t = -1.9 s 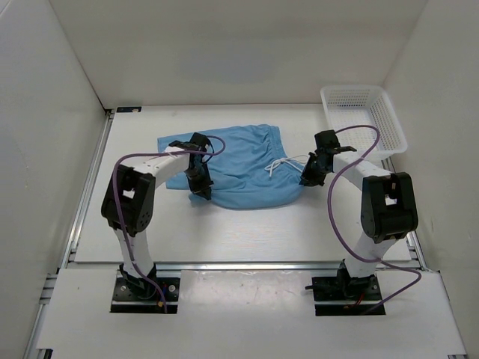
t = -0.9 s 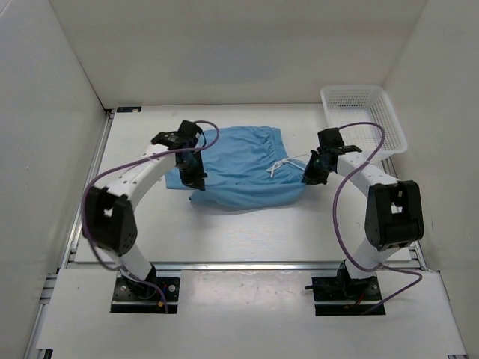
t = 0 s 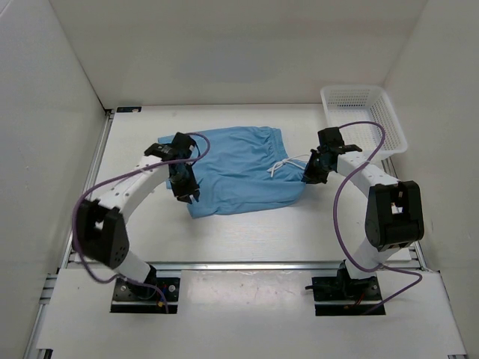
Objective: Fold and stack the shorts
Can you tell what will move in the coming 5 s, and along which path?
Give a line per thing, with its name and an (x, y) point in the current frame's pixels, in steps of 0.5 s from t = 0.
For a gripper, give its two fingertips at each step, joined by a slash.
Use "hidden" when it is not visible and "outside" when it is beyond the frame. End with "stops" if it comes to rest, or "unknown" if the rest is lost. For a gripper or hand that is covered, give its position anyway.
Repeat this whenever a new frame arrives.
light blue shorts: (233, 170) (233, 170) (231, 172) (235, 191) (235, 191) (237, 185) (239, 176) (238, 160) stops
robot's left gripper: (192, 202)/(197, 200) (199, 209)/(203, 208) (194, 211)/(194, 211) (179, 244)/(201, 231) (195, 251)/(201, 248) (203, 200)/(203, 200) (191, 201)/(191, 201) (182, 147)/(182, 147) (169, 161)/(185, 151) (180, 175)/(183, 173) (179, 180)/(179, 180)
robot's right gripper: (303, 181)/(303, 181) (302, 182)/(302, 182) (302, 185)/(302, 185) (300, 212)/(316, 220) (302, 214)/(315, 221) (310, 196)/(310, 196) (317, 195)/(317, 195) (302, 146)/(302, 146) (294, 153)/(309, 161) (297, 166)/(311, 173) (292, 165)/(302, 170)

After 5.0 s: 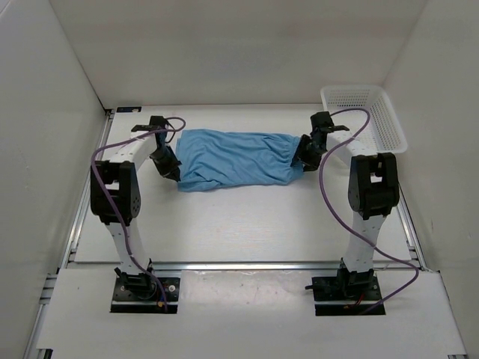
light blue shorts: (237, 159) (237, 169) (240, 175) (241, 178) (242, 178) (242, 178) (243, 178) (245, 178) (241, 177) (230, 178) (218, 180)
robot's left gripper: (179, 180)/(179, 180) (176, 197)/(176, 197) (164, 192)/(181, 184) (165, 187)/(179, 179) (166, 184)/(180, 176) (166, 183)/(180, 174) (166, 184)/(180, 176) (166, 184)/(180, 176) (165, 184)/(180, 176) (167, 186)/(181, 178) (168, 187)/(182, 179)
robot's right gripper: (292, 165)/(302, 170) (298, 174)/(298, 174) (297, 181)/(315, 189) (297, 190)/(310, 203) (300, 179)/(314, 192) (304, 172)/(313, 177) (307, 172)/(307, 172) (308, 164)/(308, 164) (294, 151)/(294, 151) (250, 145)/(250, 145) (228, 148)/(228, 148)

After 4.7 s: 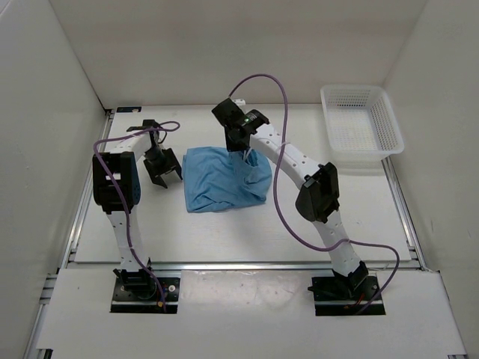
light blue shorts: (225, 179) (212, 181) (204, 181) (203, 181) (201, 180) (192, 182) (188, 184) (203, 187) (205, 190) (202, 188) (200, 186)
robot's left gripper: (168, 187)/(182, 179) (169, 187)/(183, 179) (153, 190)/(167, 179) (170, 177)/(190, 167) (191, 180)/(191, 180) (170, 181)/(170, 181) (164, 185)/(164, 185) (193, 190)/(193, 190) (186, 190)/(186, 190) (158, 190)/(179, 180) (141, 163)/(164, 151)
robot's right gripper: (237, 149)/(237, 149) (217, 150)/(217, 150) (196, 157)/(207, 156) (229, 164)/(249, 166) (230, 178)/(249, 181) (221, 180)/(236, 182) (212, 190)/(212, 190) (243, 194)/(243, 194) (244, 194)/(263, 196) (257, 187)/(281, 188) (322, 165)/(351, 173)

